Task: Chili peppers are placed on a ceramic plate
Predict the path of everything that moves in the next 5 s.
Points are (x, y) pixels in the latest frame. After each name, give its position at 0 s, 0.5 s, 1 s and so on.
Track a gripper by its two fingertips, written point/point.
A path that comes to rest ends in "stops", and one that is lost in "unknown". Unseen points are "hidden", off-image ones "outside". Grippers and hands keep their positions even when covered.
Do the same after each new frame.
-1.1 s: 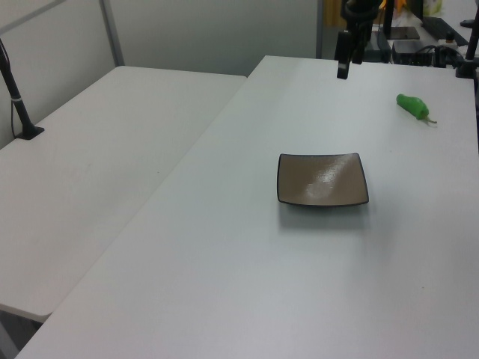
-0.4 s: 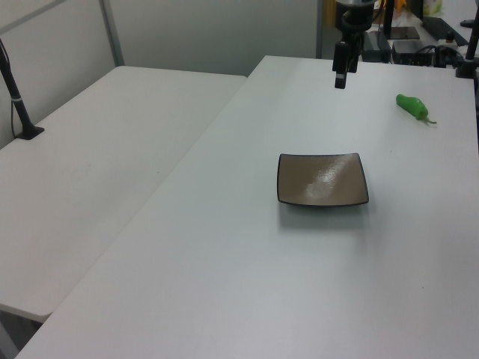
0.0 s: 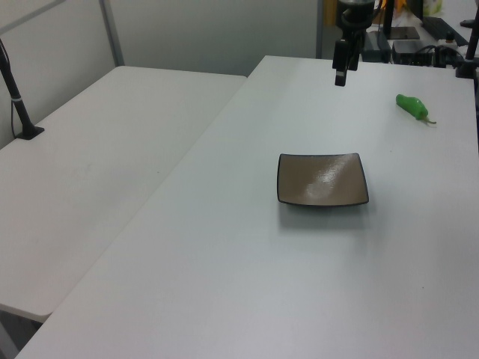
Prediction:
green chili pepper: (413, 107) (413, 107) (413, 107) (413, 107) (413, 107) (413, 107) (413, 107) (413, 107) (416, 106) (411, 89) (379, 59)
gripper: (351, 71)/(340, 85) (362, 55)/(349, 67) (380, 52)/(369, 63) (394, 63)/(383, 75) (408, 78)/(395, 90) (418, 93)/(404, 106) (419, 100)/(406, 113) (417, 105)/(408, 115) (416, 108)/(410, 114) (409, 91)/(405, 96) (378, 64)/(373, 68)

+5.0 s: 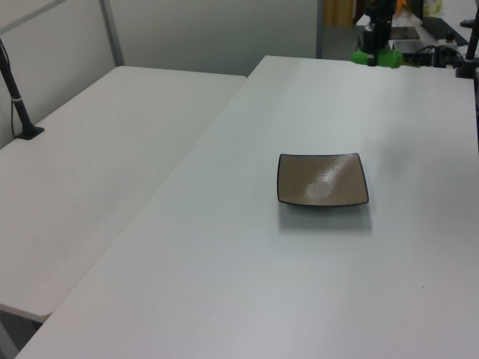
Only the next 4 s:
green chili pepper: (379, 58) (349, 80) (319, 120) (312, 166) (314, 177) stops
gripper: (377, 64)/(372, 68) (349, 87)/(341, 91) (316, 129)/(306, 130) (313, 170)/(302, 172) (319, 174)/(303, 179) (322, 133)/(303, 143) (361, 72)/(345, 85) (367, 57)/(362, 71) unknown

